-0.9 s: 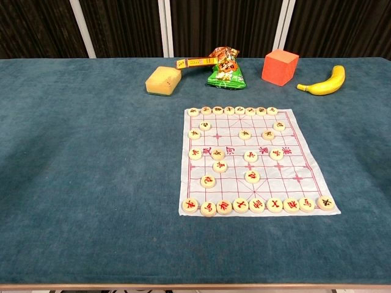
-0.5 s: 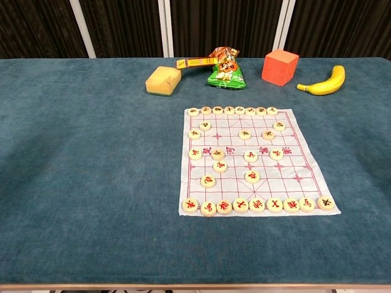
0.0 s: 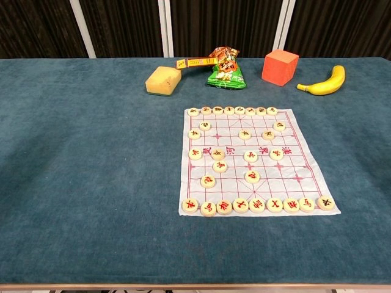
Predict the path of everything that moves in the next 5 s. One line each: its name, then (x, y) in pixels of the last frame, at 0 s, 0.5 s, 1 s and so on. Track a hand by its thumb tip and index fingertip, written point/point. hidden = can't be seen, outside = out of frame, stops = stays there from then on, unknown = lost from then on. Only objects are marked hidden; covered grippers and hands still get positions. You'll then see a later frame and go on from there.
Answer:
silver robot hand with black fingers: outside outside outside (313, 153)/(293, 116) (266, 191)/(254, 163) (261, 186)/(254, 166) (263, 186)/(258, 169) (261, 183)/(256, 167) (258, 182)/(254, 166) (256, 183)/(253, 168) (253, 176)/(251, 162)

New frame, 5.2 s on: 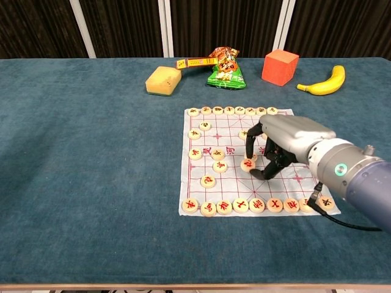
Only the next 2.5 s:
round wooden xiangqi piece with red cannon character: (247, 165) (257, 142) (250, 132) (247, 130) stops
silver robot hand with black fingers: (252, 172)/(249, 157) (261, 148)/(259, 134) (253, 137)/(251, 125) (250, 135)/(249, 123) (249, 133)/(248, 122) (248, 132)/(246, 120)

